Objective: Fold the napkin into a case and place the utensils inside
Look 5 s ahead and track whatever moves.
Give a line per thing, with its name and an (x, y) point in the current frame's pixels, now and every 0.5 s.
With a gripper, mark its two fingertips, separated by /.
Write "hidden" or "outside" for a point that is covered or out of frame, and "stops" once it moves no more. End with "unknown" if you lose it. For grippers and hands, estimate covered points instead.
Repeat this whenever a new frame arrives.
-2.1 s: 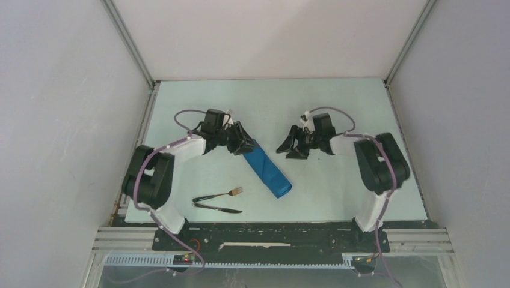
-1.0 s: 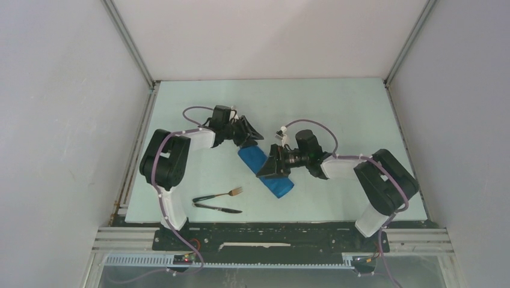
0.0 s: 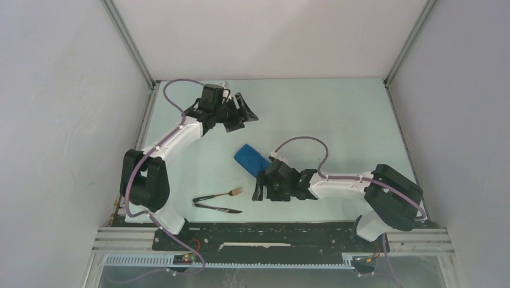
blue folded napkin: (261, 170) (270, 154) (274, 156) (279, 164) (290, 171) (305, 176) (304, 180) (304, 188) stops
robot's left gripper: (245, 126)/(257, 119) (248, 134)/(260, 128) (250, 160)/(256, 157) (270, 188)/(280, 184) (279, 178)/(285, 175) (303, 191)/(309, 189) (303, 196)/(308, 194) (293, 207)/(301, 204) (289, 195)/(298, 191) (279, 189)/(289, 187) (280, 190)/(285, 188)
robot's right gripper: (255, 197)/(272, 197) (282, 146)/(296, 153) (279, 153)/(293, 159) (291, 157)/(306, 163) (290, 168)/(301, 172) (312, 175)/(326, 182) (310, 191)/(322, 199) (311, 205)/(323, 213) (302, 210)/(316, 216) (300, 205)/(317, 209) (291, 213)/(299, 216)

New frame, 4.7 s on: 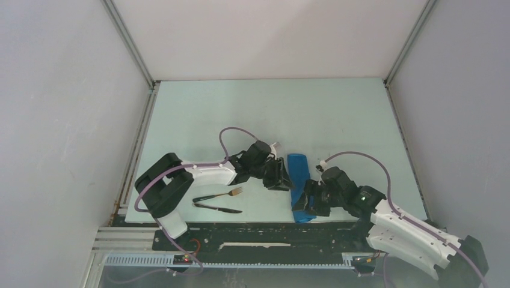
robot's left gripper: (289, 189)/(294, 187) (274, 187)/(279, 185) (256, 184)/(266, 180) (302, 159)/(302, 159) (307, 162)/(307, 162) (306, 160)/(308, 158) (243, 138)/(259, 140) (208, 176)/(221, 182) (217, 188)/(224, 193) (216, 193)/(223, 198) (221, 192)/(223, 193)
robot's right gripper: (294, 209)/(306, 212) (290, 210)/(298, 214) (289, 204)/(299, 207) (293, 190)/(300, 194) (293, 200)/(299, 205) (291, 203)/(298, 207) (285, 186)/(295, 185) (292, 189)/(302, 188) (296, 191)/(305, 189) stops

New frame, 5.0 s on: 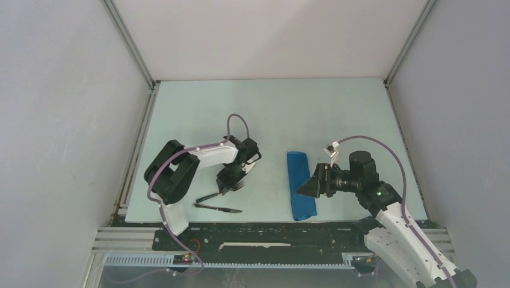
dark-handled fork: (219, 193) (225, 184) (252, 160) (282, 154) (298, 154) (300, 155) (300, 160) (299, 166) (303, 172) (303, 175) (303, 178)
robot's left gripper: (222, 192)/(223, 193) (228, 182)/(228, 182) (250, 145)/(250, 145) (282, 150)/(282, 150) (300, 147)/(300, 147) (298, 147)/(298, 147) (300, 155)/(300, 155) (298, 165)/(298, 165) (302, 171)/(302, 171) (303, 176)/(303, 176) (304, 178)/(304, 178)
robot's right gripper: (297, 191)/(305, 189) (297, 190)/(306, 189) (299, 190)/(310, 193) (304, 204)/(304, 204) (303, 205)/(303, 205) (303, 206)/(303, 206) (302, 207)/(302, 207) (302, 211)/(302, 211) stops

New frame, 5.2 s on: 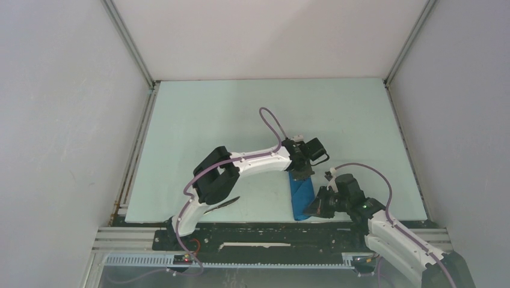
metal table knife: (217, 208) (217, 208) (217, 208) (217, 208) (217, 208) (219, 205) (232, 186) (236, 181) stops
robot's left gripper: (305, 178)/(305, 178) (304, 180)/(308, 179) (281, 165)/(297, 164) (220, 196)/(242, 204) (210, 205)/(224, 211) (217, 207)/(219, 208) (232, 182)/(235, 183) (236, 174)/(242, 176) (235, 179)/(240, 181) (232, 184)/(235, 186) (231, 183)/(235, 185)

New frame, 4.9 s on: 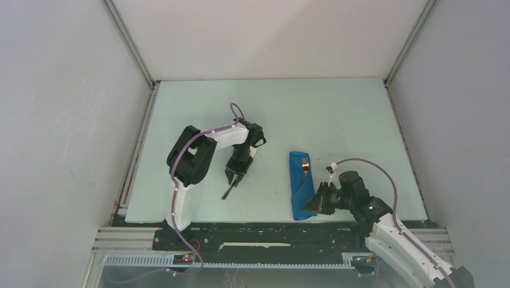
metal table knife: (236, 181) (236, 181) (236, 181) (236, 181) (241, 174) (252, 165) (283, 149) (294, 156) (299, 161) (298, 170) (299, 180)
robot's left gripper: (231, 183)/(235, 185) (230, 182)/(236, 185) (233, 180)/(239, 182) (236, 182)/(236, 182) (242, 169)/(242, 169) (251, 164)/(251, 164) (286, 145)/(286, 145) (297, 154)/(297, 154) (300, 158)/(300, 158) (298, 169)/(298, 169) (301, 179)/(301, 179)

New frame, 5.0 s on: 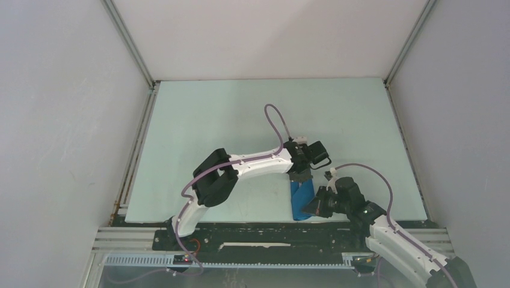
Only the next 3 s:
robot's left gripper: (301, 180)/(301, 180) (302, 183)/(302, 183) (298, 186)/(300, 186) (295, 180)/(302, 179) (269, 148)/(283, 148) (194, 107)/(217, 110) (110, 96)/(134, 102)
robot's right gripper: (302, 211)/(302, 211) (302, 211)/(302, 211) (302, 211)/(302, 211) (302, 211)/(302, 211) (303, 201)/(303, 201) (329, 144)/(341, 141) (386, 120)/(412, 112)

